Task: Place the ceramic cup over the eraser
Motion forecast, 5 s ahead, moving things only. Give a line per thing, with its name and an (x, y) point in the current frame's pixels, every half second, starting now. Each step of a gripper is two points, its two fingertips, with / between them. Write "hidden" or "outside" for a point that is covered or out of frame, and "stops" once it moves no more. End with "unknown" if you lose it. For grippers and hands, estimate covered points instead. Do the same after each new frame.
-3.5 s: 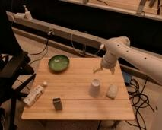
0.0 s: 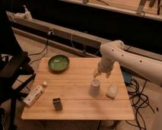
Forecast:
white ceramic cup: (95, 89) (95, 89) (95, 89) (96, 89) (94, 87) (92, 84) (90, 82) (89, 82) (85, 79) (83, 76) (82, 74)
robot's right gripper: (95, 78)/(109, 77) (92, 81)/(108, 80) (90, 86)/(104, 85) (93, 87)/(102, 86) (91, 86)/(100, 85) (90, 84)/(99, 82) (89, 80)/(98, 79) (86, 79)/(95, 76) (84, 77)/(93, 74) (87, 74)/(92, 73) (90, 67)/(91, 66)

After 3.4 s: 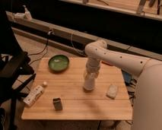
white ceramic cup: (89, 82) (85, 80) (84, 77) (82, 74) (80, 71) (78, 68) (77, 71) (74, 69) (69, 75) (64, 81) (59, 87)
robot's right gripper: (87, 80)/(96, 77) (83, 77)/(92, 75) (86, 74)/(92, 72) (90, 69)/(91, 68) (86, 62)/(87, 61) (79, 65)/(83, 63) (77, 67)/(83, 65) (72, 68)/(80, 63) (71, 71)/(77, 67) (67, 73)/(68, 73) (56, 82)/(57, 81)

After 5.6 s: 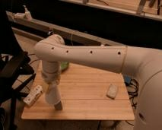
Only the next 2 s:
white ceramic cup: (53, 95) (52, 98) (55, 96) (58, 96) (59, 98)
robot's right gripper: (51, 91)/(56, 86) (51, 94)/(56, 88) (55, 90)/(56, 89) (57, 93)/(65, 86) (52, 96)/(67, 84)

